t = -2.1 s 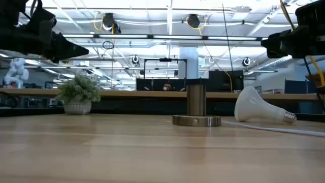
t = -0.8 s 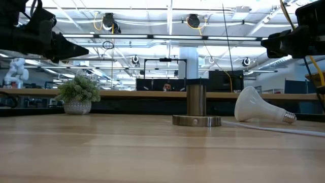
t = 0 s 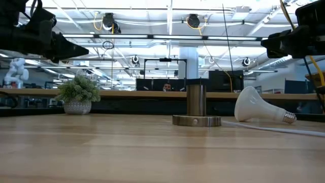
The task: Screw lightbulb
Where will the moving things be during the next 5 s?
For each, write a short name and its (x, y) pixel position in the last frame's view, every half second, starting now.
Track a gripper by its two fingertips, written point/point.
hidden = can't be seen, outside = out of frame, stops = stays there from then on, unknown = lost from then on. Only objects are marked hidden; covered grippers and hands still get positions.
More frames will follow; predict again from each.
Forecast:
robot's right gripper: (262, 43)/(262, 43) (262, 43)/(262, 43) (262, 43)/(262, 43) (262, 43)/(262, 43) (262, 43)/(262, 43) (262, 43)/(262, 43) (262, 43)/(262, 43) (261, 44)/(261, 44) (260, 45)/(260, 45) (250, 58)/(250, 58) (273, 63)/(273, 63)

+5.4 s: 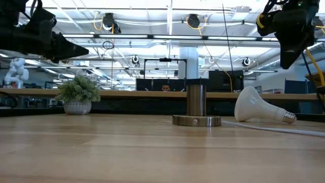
white light bulb: (261, 107) (261, 107) (261, 107) (256, 97) (250, 85) (241, 66) (224, 29) (221, 25) (219, 29) (214, 31) (205, 31)
robot's left gripper: (88, 52)/(88, 52) (88, 52)/(88, 52) (88, 52)/(88, 52) (88, 52)/(88, 52) (88, 52)/(88, 52) (88, 52)/(88, 52) (88, 52)/(88, 52) (88, 49)/(88, 49) (88, 52)/(88, 47) (92, 44)/(91, 34) (117, 44)/(117, 36)
robot's right gripper: (284, 66)/(286, 68) (269, 79)/(275, 79) (270, 114)/(272, 109) (259, 122)/(263, 119) (259, 118)/(262, 116) (235, 70)/(239, 73) (214, 29)/(215, 37) (210, 36)/(211, 43) (210, 36)/(211, 43) (208, 44)/(208, 53) (194, 40)/(195, 48)

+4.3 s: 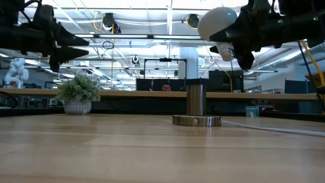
white light bulb: (218, 32) (208, 31) (200, 30) (197, 30) (184, 41) (188, 46) (191, 51) (193, 56) (193, 59) stops
robot's left gripper: (88, 51)/(88, 43) (103, 48)/(103, 39) (142, 40)/(142, 34) (168, 52)/(168, 46) (168, 52)/(167, 45) (169, 48)/(167, 41) (175, 51)/(175, 44) (178, 55)/(178, 49) (181, 55)/(180, 49) (180, 56)/(180, 51) (178, 65)/(178, 61)
robot's right gripper: (211, 40)/(211, 49) (198, 44)/(200, 52) (193, 39)/(194, 47) (191, 43)/(192, 52) (176, 56)/(178, 62) (179, 63)/(181, 69) (183, 69)/(185, 74) (187, 76)/(187, 79) (188, 79)/(189, 81) (188, 80)/(189, 81) (190, 82)/(190, 83)

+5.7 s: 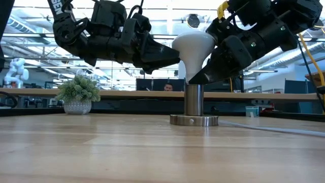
robot's right gripper: (191, 84)/(191, 85) (191, 85)/(191, 85) (192, 83)/(191, 84) (199, 78)/(198, 80) (202, 81)/(201, 83) (210, 74)/(209, 77) (250, 94)/(249, 95) (230, 74)/(230, 74) (221, 72)/(221, 72) (216, 73)/(216, 73) (213, 75)/(213, 75)

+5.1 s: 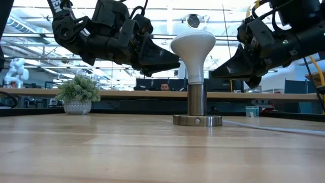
robot's left gripper: (179, 66)/(178, 61) (176, 74)/(175, 71) (176, 76)/(176, 76) (177, 77)/(177, 77) (181, 72)/(181, 72) (184, 73)/(184, 73) (184, 72)/(184, 72) (186, 71)/(186, 71) (185, 72)/(185, 72) stops
robot's right gripper: (212, 74)/(212, 75) (211, 71)/(211, 72) (209, 73)/(209, 74) (215, 90)/(215, 90) (210, 70)/(210, 70) (206, 68)/(206, 68) (206, 70)/(206, 70) (208, 70)/(208, 70) (203, 77)/(203, 77) (204, 73)/(204, 73) (209, 71)/(209, 71)

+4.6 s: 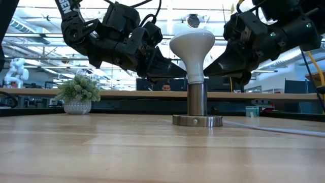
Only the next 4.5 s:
robot's left gripper: (185, 74)/(185, 74) (185, 73)/(185, 73) (185, 69)/(185, 69) (185, 71)/(185, 71) (183, 69)/(183, 69) (184, 72)/(184, 72) (184, 70)/(184, 70) (183, 77)/(183, 77) (163, 63)/(163, 63) (116, 40)/(116, 40)
robot's right gripper: (205, 72)/(205, 72) (211, 75)/(211, 75) (204, 69)/(204, 69) (208, 64)/(208, 64) (206, 71)/(206, 71) (208, 71)/(208, 71) (205, 68)/(205, 68) (212, 71)/(212, 71) (249, 96)/(249, 96) (268, 59)/(268, 59)

